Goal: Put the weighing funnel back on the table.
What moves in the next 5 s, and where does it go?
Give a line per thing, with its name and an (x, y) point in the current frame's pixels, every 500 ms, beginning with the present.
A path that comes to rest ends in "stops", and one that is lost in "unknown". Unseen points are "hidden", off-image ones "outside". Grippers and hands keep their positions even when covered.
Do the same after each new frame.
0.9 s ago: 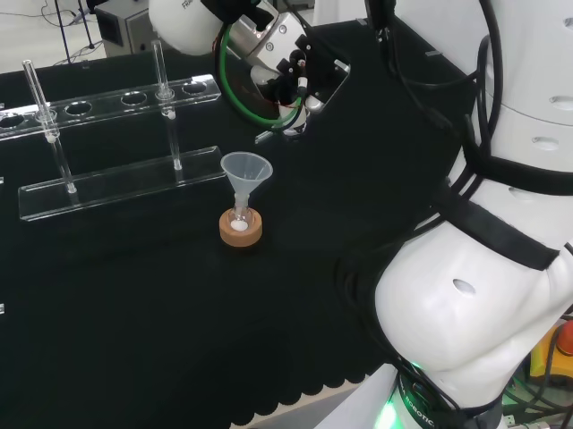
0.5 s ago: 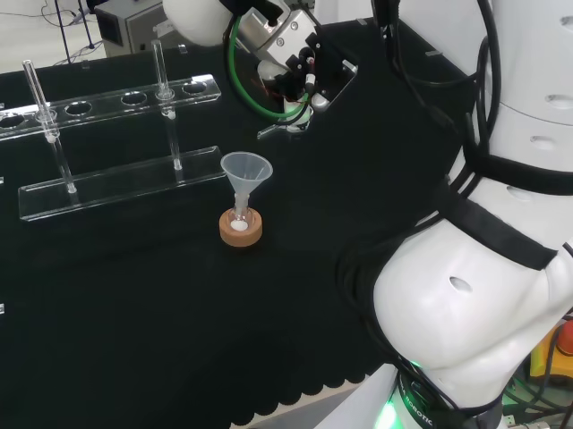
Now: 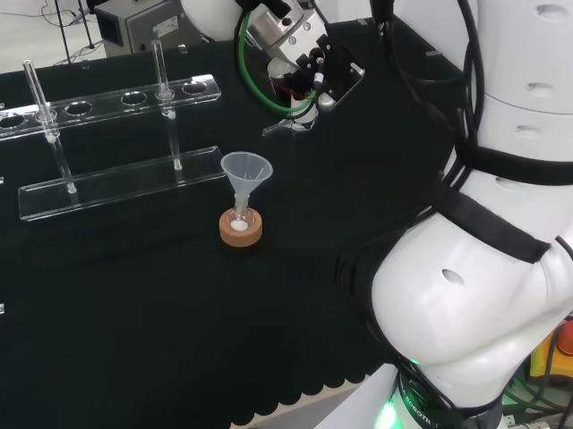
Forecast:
glass weighing funnel: (291, 126) (290, 134) (287, 143) (283, 153) (281, 161) (281, 168) stops
robot's hand: (305, 119) (304, 122) (301, 139) (295, 149) (293, 157) (291, 165) (290, 166) (290, 168) stops

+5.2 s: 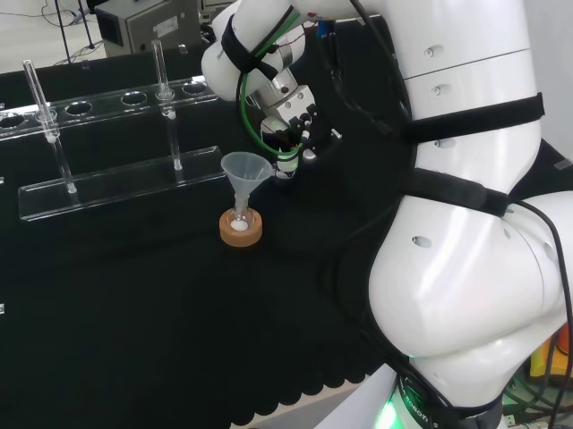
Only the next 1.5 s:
robot's hand: (286, 170) (283, 166) (283, 162) (284, 145)

